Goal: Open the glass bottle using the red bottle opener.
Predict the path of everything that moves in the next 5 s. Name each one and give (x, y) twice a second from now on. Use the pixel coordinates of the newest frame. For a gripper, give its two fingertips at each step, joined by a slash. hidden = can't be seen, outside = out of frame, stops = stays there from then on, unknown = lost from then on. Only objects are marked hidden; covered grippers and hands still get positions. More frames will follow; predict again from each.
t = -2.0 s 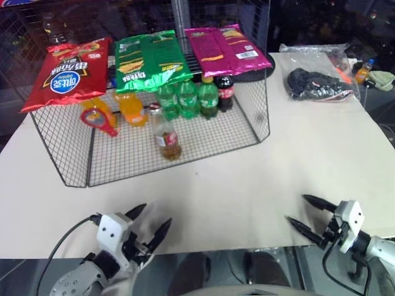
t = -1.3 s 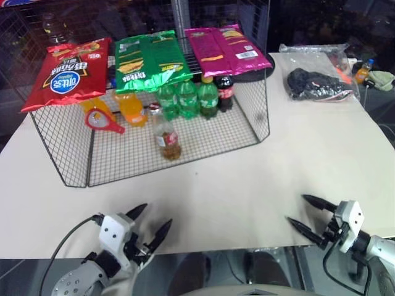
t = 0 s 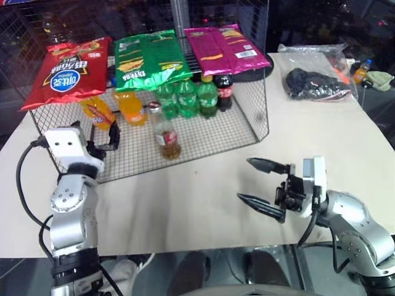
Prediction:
red bottle opener: (100, 115) (100, 118) (99, 117) (102, 115) (90, 111) (122, 133) (165, 162) (211, 171) (214, 175) (225, 169) (255, 144)
metal bottle cap: (154, 105) (154, 105) (153, 104) (154, 103) (152, 104) (150, 105) (150, 105) (149, 105) (147, 105) (146, 106) (151, 104)
left gripper: (78, 121)/(115, 121) (85, 116)/(108, 115) (94, 113)/(101, 112) (100, 112)/(106, 111) (90, 104)/(95, 104) (122, 128)/(127, 128) (164, 158)/(169, 159) (212, 165)/(217, 168) (217, 171)/(222, 174) (214, 173)/(217, 184) (145, 145)/(173, 154)
right gripper: (246, 160)/(236, 194) (247, 158)/(236, 192) (246, 156)/(235, 190) (244, 149)/(233, 184) (244, 148)/(233, 184) (241, 153)/(229, 184) (235, 165)/(222, 186) (225, 181)/(211, 203) (220, 193)/(216, 199) (230, 186)/(226, 190) (254, 160)/(251, 163)

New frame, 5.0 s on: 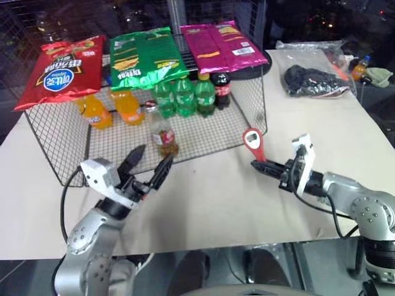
red bottle opener: (255, 144) (248, 131) (246, 123) (250, 117) (262, 107) (266, 108) (261, 113) (259, 114) (251, 117) (225, 132) (223, 131)
glass bottle: (162, 133) (162, 133) (160, 134) (166, 135) (199, 148) (208, 154) stops
metal bottle cap: (151, 104) (151, 104) (148, 105) (155, 105) (195, 120) (205, 128) (206, 128) (206, 128) stops
left gripper: (145, 145)/(173, 154) (143, 125)/(174, 134) (149, 123)/(180, 129) (156, 123)/(183, 128) (192, 134)/(216, 144) (202, 134)/(231, 151) (202, 123)/(226, 147) (199, 128)/(224, 149) (202, 133)/(215, 141) stops
right gripper: (254, 160)/(251, 163) (249, 147)/(244, 150) (251, 132)/(244, 138) (257, 122)/(250, 127) (267, 113)/(261, 117) (271, 113)/(265, 117) (267, 117)/(261, 120) (265, 118)/(259, 123) (257, 121)/(252, 125) (235, 132)/(233, 141) (233, 129)/(231, 140)

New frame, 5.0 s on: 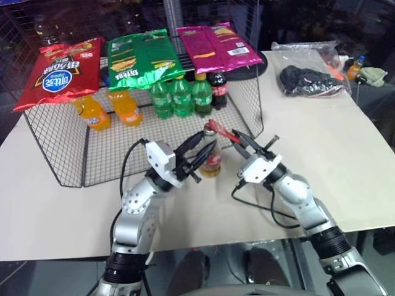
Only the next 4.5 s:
red bottle opener: (223, 131) (219, 129) (220, 128) (226, 119) (228, 103) (235, 87) (241, 88) (251, 100) (259, 127) (263, 165)
metal bottle cap: (209, 128) (209, 128) (211, 127) (212, 131) (212, 168) (265, 222) (259, 195) (270, 203) (266, 202) (268, 207)
left gripper: (204, 131)/(217, 140) (204, 131)/(216, 139) (205, 130)/(217, 139) (209, 129)/(221, 138) (209, 129)/(220, 138) (207, 130)/(222, 141) (201, 134)/(226, 153) (199, 146)/(221, 165) (185, 159)/(208, 179) (164, 177)/(187, 195)
right gripper: (233, 129)/(231, 140) (230, 126)/(229, 137) (232, 121)/(233, 133) (238, 105)/(240, 117) (242, 89)/(243, 102) (250, 78)/(249, 91) (255, 81)/(252, 94) (262, 99)/(258, 109) (273, 125)/(264, 138) (286, 157)/(269, 176)

